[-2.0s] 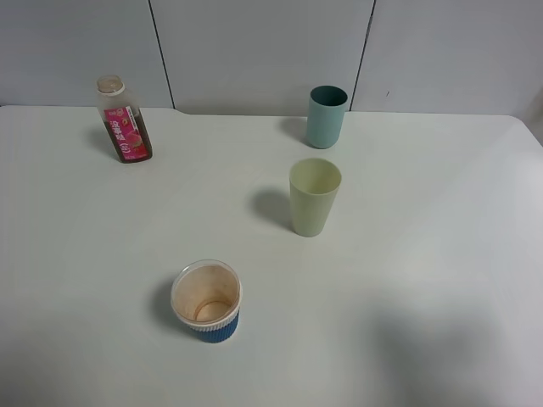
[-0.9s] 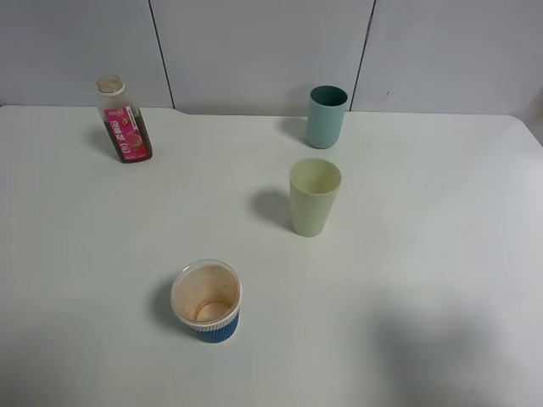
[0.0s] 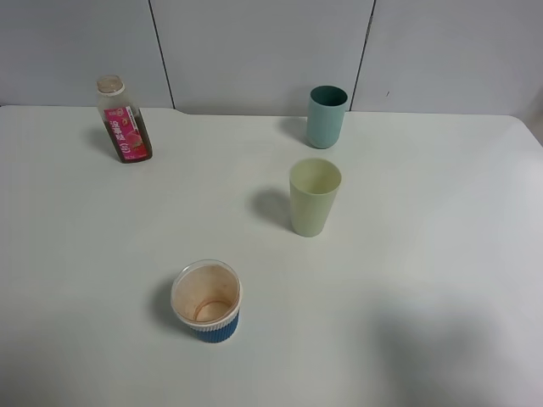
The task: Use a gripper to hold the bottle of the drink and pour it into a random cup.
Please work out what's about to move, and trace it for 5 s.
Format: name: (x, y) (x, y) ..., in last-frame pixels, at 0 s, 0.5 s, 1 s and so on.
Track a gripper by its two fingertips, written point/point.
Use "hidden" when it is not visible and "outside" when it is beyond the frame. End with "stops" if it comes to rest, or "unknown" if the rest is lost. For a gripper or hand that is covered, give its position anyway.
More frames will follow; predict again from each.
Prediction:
black gripper: outside outside outside outside outside (81, 154)/(68, 143) (93, 141)/(67, 125) (87, 132)/(36, 107) (111, 148)/(76, 114) (123, 147)/(95, 113) (139, 145)/(113, 111)

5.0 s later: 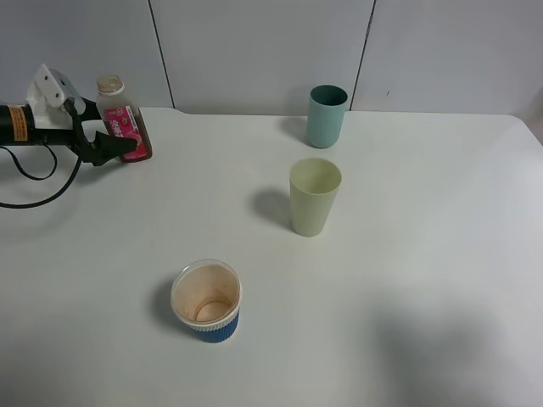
drink bottle with pink label: (125, 121) (125, 121) (126, 125) (131, 95) (127, 62) (164, 81) (216, 98) (227, 100) (235, 106) (251, 121) (265, 145)
black gripper: (137, 144)/(111, 110) (153, 151)/(131, 115) (146, 142)/(137, 123) (153, 114)/(143, 94) (153, 88)/(135, 67) (180, 109)/(158, 83) (228, 127)/(204, 94) (237, 126)/(212, 89) (244, 130)/(220, 91) (260, 143)/(238, 104) (270, 166)/(253, 125)

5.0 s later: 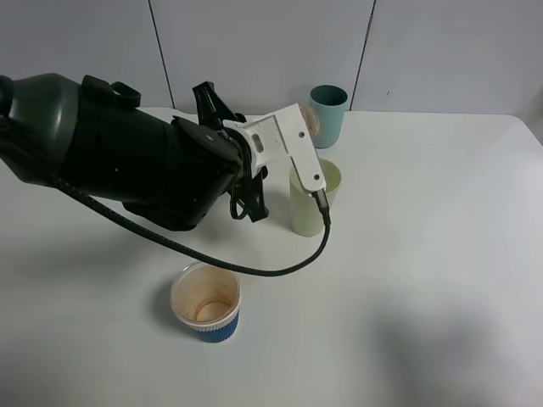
drink bottle with pink label: (265, 145) (265, 152) (268, 141) (261, 149) (262, 147) (260, 143) (258, 138) (258, 135) (260, 130) (261, 123) (261, 119)
black gripper: (270, 166)/(253, 125) (271, 174)/(256, 133) (273, 161)/(262, 120) (265, 170)/(258, 128) (264, 166)/(260, 125) (262, 162)/(258, 122) (259, 159)/(256, 118) (259, 155)/(257, 115) (259, 150)/(260, 110) (258, 144)/(260, 103) (257, 139)/(260, 99)

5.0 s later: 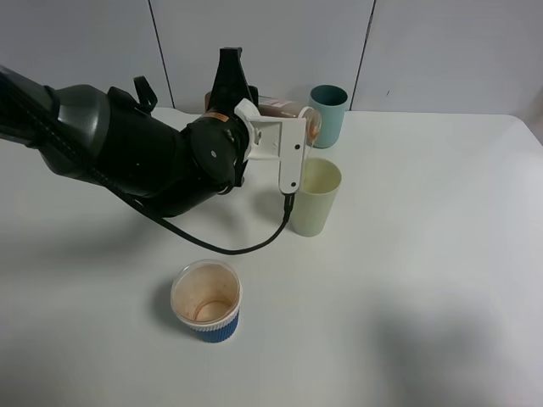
drink bottle with pink label: (261, 119) (261, 118) (261, 115) (261, 114) (261, 112) (258, 111) (257, 109) (257, 108) (258, 104) stops
black gripper: (257, 139)/(260, 98) (257, 138)/(261, 98) (256, 136)/(262, 95) (256, 134)/(262, 94) (255, 133)/(262, 92) (252, 131)/(259, 90) (251, 129)/(258, 89) (251, 128)/(259, 87) (250, 124)/(259, 84) stops

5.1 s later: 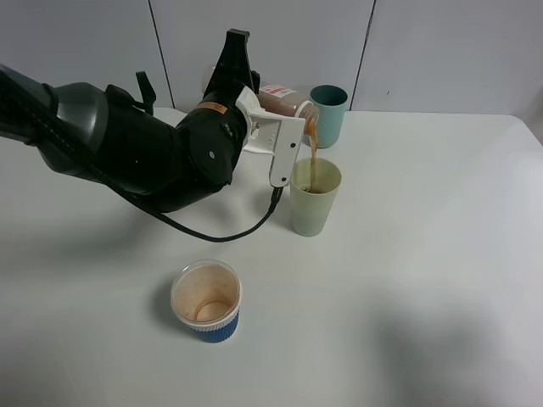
drink bottle with pink label: (259, 102) (261, 100) (264, 97) (266, 94) (267, 94) (269, 90) (273, 86) (278, 81) (284, 78) (289, 76) (279, 80)
black gripper: (250, 122)/(260, 81) (252, 120)/(264, 79) (253, 116)/(266, 76) (254, 113)/(269, 73) (254, 113)/(270, 72) (255, 109)/(271, 68) (257, 104)/(275, 64) (260, 98)/(280, 59) (264, 94)/(287, 56) (268, 90)/(293, 54) (265, 98)/(279, 58)

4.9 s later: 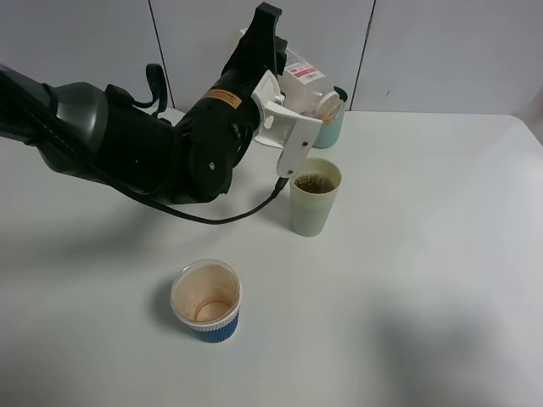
drink bottle with pink label: (283, 76) (265, 91) (245, 59) (179, 51) (120, 60) (125, 118) (142, 145) (150, 152) (152, 158) stops
black gripper: (265, 94)/(286, 55) (265, 112)/(259, 66) (250, 86)/(228, 49) (201, 72)/(182, 47) (146, 82)/(129, 60) (150, 137)/(136, 115) (164, 161)/(152, 139) (173, 169)/(161, 148) (174, 177)/(163, 156) stops

